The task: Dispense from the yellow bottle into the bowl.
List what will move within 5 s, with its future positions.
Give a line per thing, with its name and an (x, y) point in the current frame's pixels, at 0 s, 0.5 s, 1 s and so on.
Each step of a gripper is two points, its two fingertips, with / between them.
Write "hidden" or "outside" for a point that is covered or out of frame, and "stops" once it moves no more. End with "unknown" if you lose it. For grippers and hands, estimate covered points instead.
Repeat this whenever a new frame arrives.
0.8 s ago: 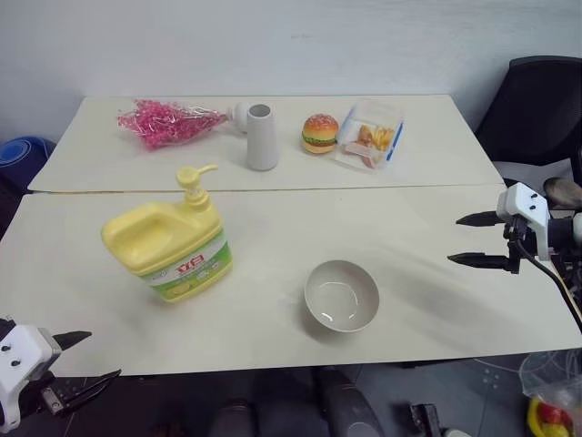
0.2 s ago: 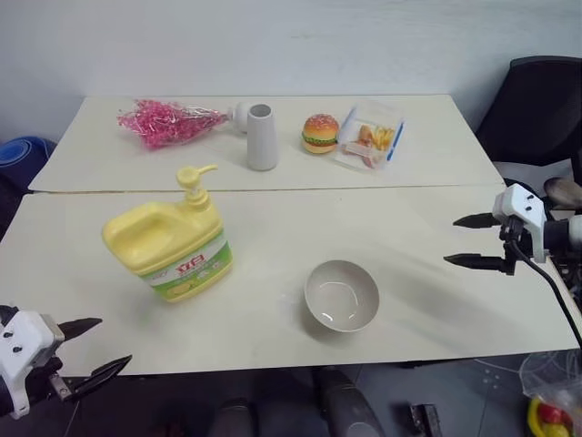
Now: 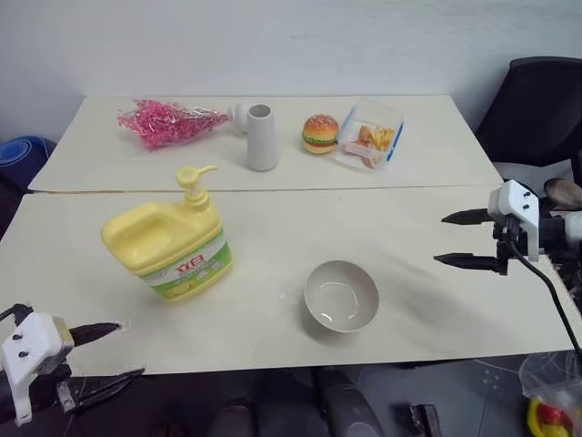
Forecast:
grey bowl: (342, 296) (349, 298) (349, 298) (348, 298) (344, 295) (302, 230) (245, 173) (217, 164) (211, 166) stops
yellow bottle pump head: (192, 177) (206, 174) (205, 174) (204, 174) (203, 174) (194, 175) (175, 177) (163, 178) (162, 178) (157, 179) (156, 179)
left gripper: (121, 326)/(145, 369) (206, 307)/(207, 374) (218, 309)/(217, 374) (224, 302)/(223, 365) (225, 279)/(228, 340) (177, 177)/(188, 219) (154, 132)/(162, 147) (157, 154)/(158, 158) (150, 163)/(151, 167) (164, 168)/(165, 171) (163, 163)/(163, 168)
right gripper: (441, 220)/(433, 258) (388, 297)/(397, 331) (361, 318)/(368, 340) (342, 326)/(348, 342) (342, 324)/(344, 335) (310, 258)/(308, 269) (255, 198)/(253, 213) (229, 188)/(229, 205) stops

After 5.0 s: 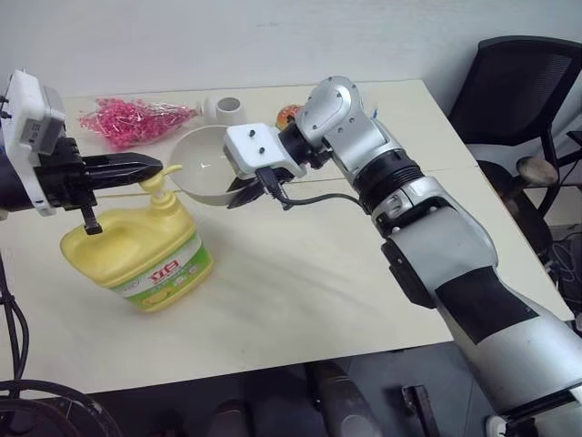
yellow bottle pump head: (156, 179) (155, 181) (152, 181) (155, 181) (159, 181) (158, 181) (156, 181) (157, 182) (160, 184) (160, 188) (161, 190)
left gripper: (163, 163)/(163, 168) (158, 171)/(159, 175) (159, 194)/(159, 198) (160, 196)/(160, 199) (141, 166)/(142, 170) (144, 157)/(145, 161) (157, 161)/(158, 164) (160, 166)/(160, 170) (164, 171)/(164, 175) (165, 176)/(165, 179) (165, 178)/(165, 182)

